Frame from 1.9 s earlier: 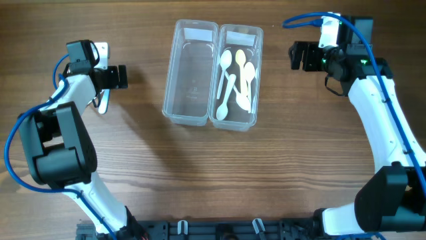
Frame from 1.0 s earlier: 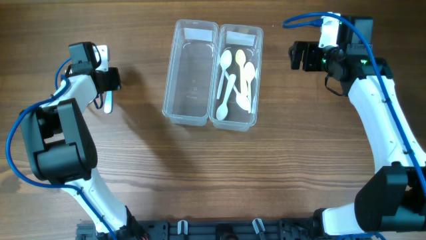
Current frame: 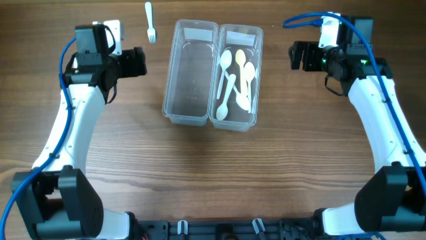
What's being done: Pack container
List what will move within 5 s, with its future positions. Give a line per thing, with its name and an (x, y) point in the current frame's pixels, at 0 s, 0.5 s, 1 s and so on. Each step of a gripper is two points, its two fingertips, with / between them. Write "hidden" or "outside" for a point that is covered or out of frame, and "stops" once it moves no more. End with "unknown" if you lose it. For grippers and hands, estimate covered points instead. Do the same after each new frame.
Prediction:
white plastic fork: hidden (91, 101) (88, 104) (85, 107) (85, 108) (86, 110) (92, 112) (99, 112) stops
robot's left gripper: (112, 60)/(143, 57) (73, 89)/(107, 85) (74, 111)/(106, 108) (71, 101)/(102, 99) (79, 104)/(105, 103) (88, 106)/(113, 105) (104, 105)/(125, 103) (113, 89)/(137, 81) (85, 108)/(93, 79) (88, 133)/(88, 106) (90, 126)/(89, 105)

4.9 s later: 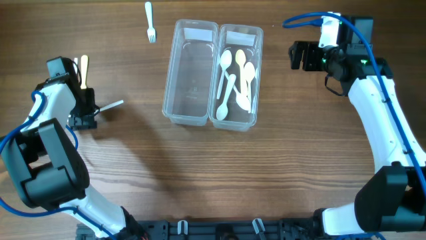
white plastic fork: (100, 111) (100, 114) (105, 102) (148, 72) (175, 63) (180, 75) (185, 86) stops
robot's left gripper: (90, 126)/(89, 105) (92, 119)/(92, 117) (104, 106)/(104, 106) (121, 56)/(121, 56) (184, 56)/(184, 56) (170, 50)/(200, 55) (164, 31)/(181, 34) (164, 36)/(182, 39) (181, 57)/(181, 57) (162, 11)/(162, 11) (149, 12)/(149, 12)

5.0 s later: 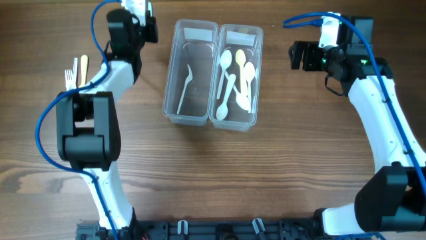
light blue plastic fork: (150, 22) (150, 22) (150, 22) (148, 31) (146, 41) (139, 51) stops
robot's left gripper: (149, 12)/(149, 12) outside (156, 18)/(156, 18) (154, 24)/(154, 24) (151, 34)/(151, 34) (145, 65)/(145, 65) (134, 26)/(134, 26) (125, 26)/(144, 18) (116, 37)/(130, 30) (125, 40)/(139, 35) (134, 41)/(142, 40)

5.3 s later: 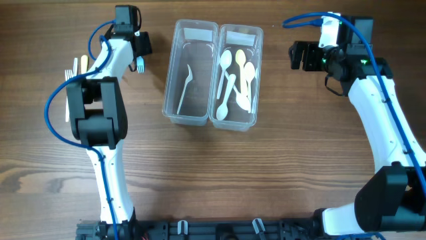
light blue plastic fork: (140, 52) (139, 73) (144, 78) (148, 77) (148, 77) (148, 77) (148, 78) (146, 77) (151, 65) stops
robot's left gripper: (137, 47)/(142, 47) (139, 73)/(140, 73) (141, 81)/(154, 77) (135, 67)/(151, 62) (132, 56)/(145, 49) (135, 65)/(147, 59) (140, 64)/(142, 63) (140, 65)/(140, 65) (135, 50)/(135, 50) (140, 45)/(155, 39) (152, 68)/(160, 64)

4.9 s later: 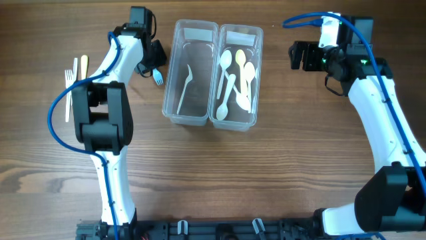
light blue plastic fork: (151, 65) (153, 65) (151, 64) (164, 38) (186, 45) (186, 49) (200, 84) (202, 85) stops
robot's left gripper: (151, 66)/(160, 62) (151, 71)/(160, 67) (153, 67)/(154, 67) (153, 25)/(154, 25) (184, 48)/(185, 48) (185, 53)/(186, 53) (177, 56)/(198, 61) (96, 32)/(122, 32) (82, 73)/(98, 70) (83, 82)/(101, 78) (79, 80)/(100, 76)

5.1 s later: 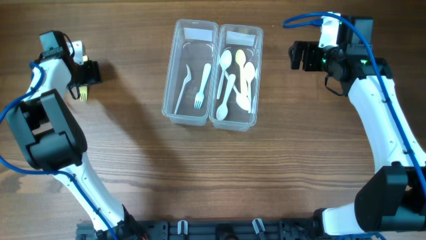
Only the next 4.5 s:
yellow plastic fork: (84, 79) (91, 80) (92, 79) (94, 78) (95, 78) hidden (94, 79) (97, 69) (141, 55) (192, 63)
robot's left gripper: (81, 80)/(100, 77) (97, 92)/(106, 89) (105, 88)/(113, 83) (97, 90)/(113, 67) (94, 94)/(108, 75) (106, 91)/(117, 76) (100, 89)/(103, 84) (97, 87)/(100, 83) (151, 62)/(157, 60) (178, 66)/(197, 68)

